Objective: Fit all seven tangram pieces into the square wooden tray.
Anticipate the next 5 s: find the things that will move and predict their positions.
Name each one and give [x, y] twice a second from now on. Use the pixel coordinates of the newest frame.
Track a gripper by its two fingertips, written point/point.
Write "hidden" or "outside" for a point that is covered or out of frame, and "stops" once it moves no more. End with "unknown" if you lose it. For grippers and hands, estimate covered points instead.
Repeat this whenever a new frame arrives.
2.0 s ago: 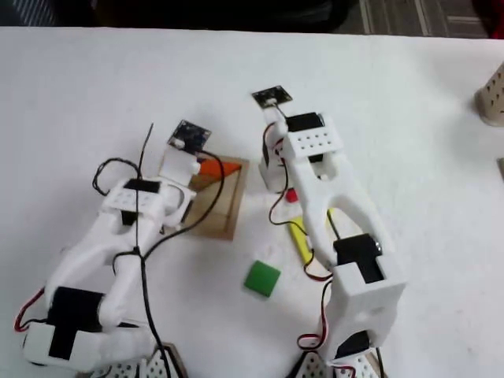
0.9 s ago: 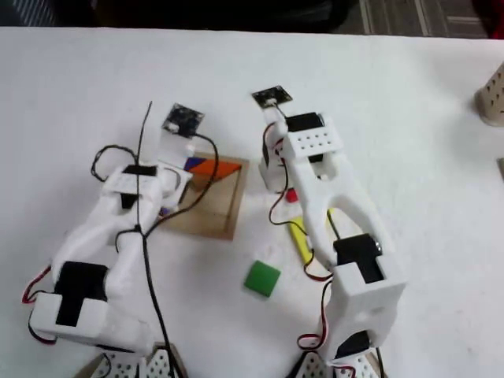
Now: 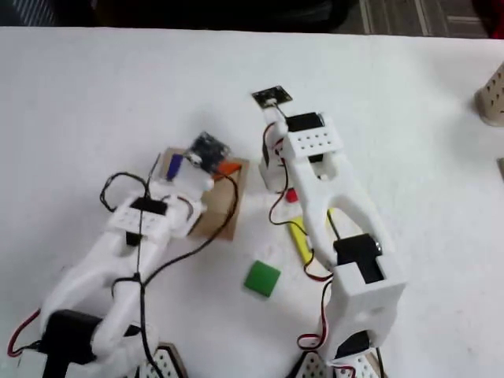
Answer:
left gripper: [175, 205]/[184, 209] [170, 205]/[178, 209] [167, 203]/[176, 208] [161, 194]/[169, 198] [142, 190]/[151, 192] [138, 189]/[147, 191] [138, 190]/[147, 193] [137, 191]/[146, 193] [129, 191]/[138, 193] [110, 192]/[120, 192] [92, 193]/[101, 191]
right gripper: [275, 191]/[287, 187] [275, 191]/[287, 187] [276, 193]/[287, 188] [281, 215]/[295, 209] [269, 276]/[287, 262] [255, 313]/[276, 286] [249, 320]/[264, 293] [256, 302]/[272, 279] [248, 276]/[268, 256] [216, 245]/[236, 225] [183, 214]/[204, 195]

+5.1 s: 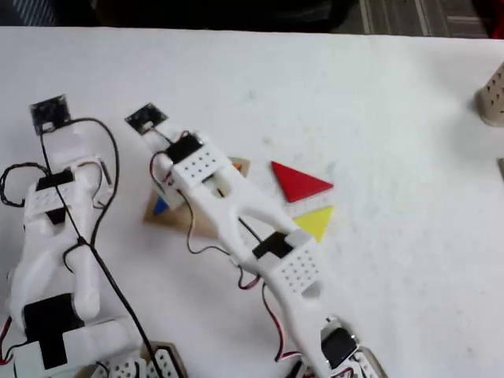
left gripper: [88, 193]/[98, 191] [86, 194]/[97, 191] [98, 189]/[113, 187] [163, 191]/[182, 196] [183, 195]/[197, 200] [190, 196]/[201, 201] [198, 196]/[209, 201] [191, 188]/[202, 191] [199, 191]/[209, 195] [193, 194]/[203, 197] [187, 197]/[196, 199]
right gripper: [176, 208]/[198, 189] [172, 198]/[198, 180] [221, 185]/[246, 176] [248, 180]/[272, 172] [253, 180]/[275, 174] [256, 179]/[277, 174] [278, 165]/[299, 163] [318, 155]/[339, 159] [319, 155]/[340, 159] [317, 154]/[339, 158] [315, 152]/[338, 157]

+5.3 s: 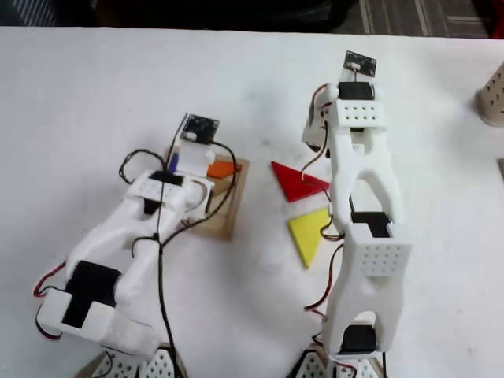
large red triangle: [298, 183] [298, 183] [298, 183] [298, 183] [298, 183] [298, 183] [298, 183] [299, 183] [301, 183] [307, 187] [316, 191]
left gripper: [183, 198]/[192, 201] [183, 198]/[192, 201] [187, 198]/[197, 202] [198, 196]/[208, 200] [193, 192]/[202, 196] [175, 188]/[185, 190] [154, 184]/[163, 185] [149, 182]/[158, 183] [148, 182]/[157, 183] stops
right gripper: [314, 151]/[338, 156] [314, 151]/[338, 156] [314, 151]/[338, 156] [314, 151]/[338, 156] [314, 151]/[338, 156] [303, 163]/[327, 162] [284, 182]/[309, 173] [282, 193]/[306, 179] [283, 203]/[307, 183] [288, 200]/[312, 182] [294, 195]/[317, 178]

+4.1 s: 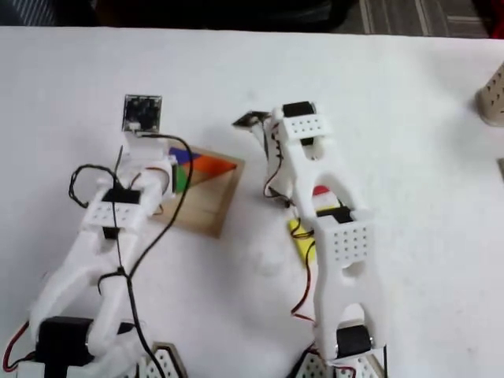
large red triangle: [301, 183] [309, 187] [317, 191] hidden hidden hidden [324, 198] [326, 199] stops
left gripper: [147, 182]/[157, 183] [146, 182]/[155, 183] [144, 182]/[154, 183] [141, 182]/[151, 183] [139, 183]/[148, 183] stops
right gripper: [283, 205]/[307, 184] [289, 199]/[313, 181] [295, 194]/[319, 178] [298, 204]/[322, 187] [304, 215]/[328, 196] [305, 214]/[330, 195] [301, 208]/[328, 190] [302, 204]/[330, 187] [304, 200]/[334, 185] [305, 196]/[336, 181] [305, 195]/[336, 180]

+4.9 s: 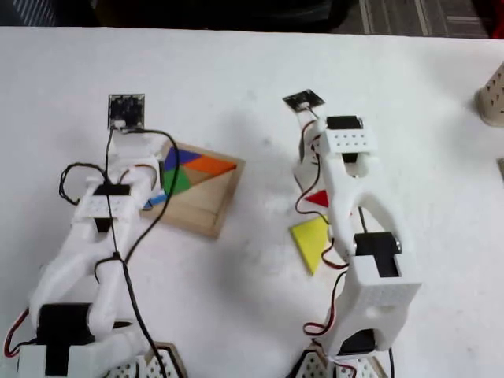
square wooden tray: [191, 188] [191, 188] [191, 188] [191, 188] [191, 188] [191, 188] [191, 188] [191, 188] [191, 188] [191, 188] [203, 190]
green square piece: [174, 182] [174, 182] [174, 182] [174, 182] [174, 182] [174, 182] [174, 182] [174, 182] [174, 182] [174, 182] [186, 186]
large red triangle: [329, 201] [329, 200] [328, 199] [328, 198] [331, 197] [334, 195] [337, 194] [309, 186] [281, 178] [286, 193] [293, 193]
small blue triangle: [157, 195] [157, 195] [157, 195] [157, 195] [157, 195] [157, 195] [157, 195] [157, 195] [157, 195] [157, 195] [171, 201]
left gripper: [136, 185]/[146, 186] [136, 185]/[146, 186] [136, 185]/[146, 186] [136, 185]/[146, 186] [135, 185]/[145, 186] [135, 185]/[144, 185] [134, 185]/[143, 185] [126, 176]/[135, 175] [118, 167]/[128, 165] [133, 166]/[142, 166] [149, 181]/[158, 182]
right gripper: [306, 195]/[336, 180] [304, 195]/[335, 180] [303, 195]/[333, 180] [302, 195]/[332, 180] [311, 195]/[335, 183] [320, 195]/[338, 186] [329, 195]/[341, 189] [302, 184]/[314, 180] [275, 173]/[287, 171] [280, 188]/[291, 186] [287, 189]/[299, 187]

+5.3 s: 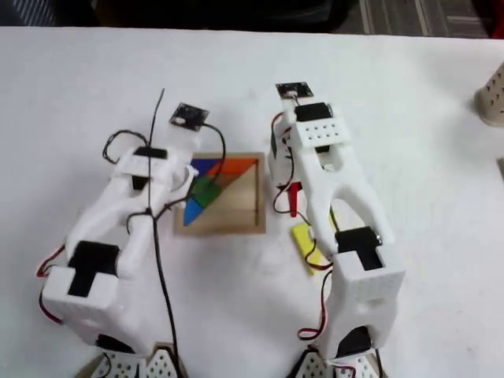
large red triangle: [294, 194] [279, 196] [264, 198] [250, 199] hidden [236, 191] [240, 192] [244, 193] stops
left gripper: [169, 194]/[178, 197] [162, 190]/[171, 193] [155, 187]/[164, 190] [150, 184]/[159, 187] [146, 182]/[155, 184] [147, 183]/[157, 186] [172, 191]/[181, 194] [196, 199]/[205, 202] [208, 202]/[217, 206] [177, 190]/[186, 193] [163, 185]/[172, 187]
right gripper: [287, 189]/[299, 187] [272, 191]/[284, 189] [257, 193]/[269, 191] [243, 194]/[255, 191] [211, 215]/[232, 205] [259, 191]/[278, 184] [278, 182]/[298, 178] [298, 174]/[317, 172] [306, 169]/[326, 168] [305, 203]/[325, 202] [294, 247]/[318, 240]

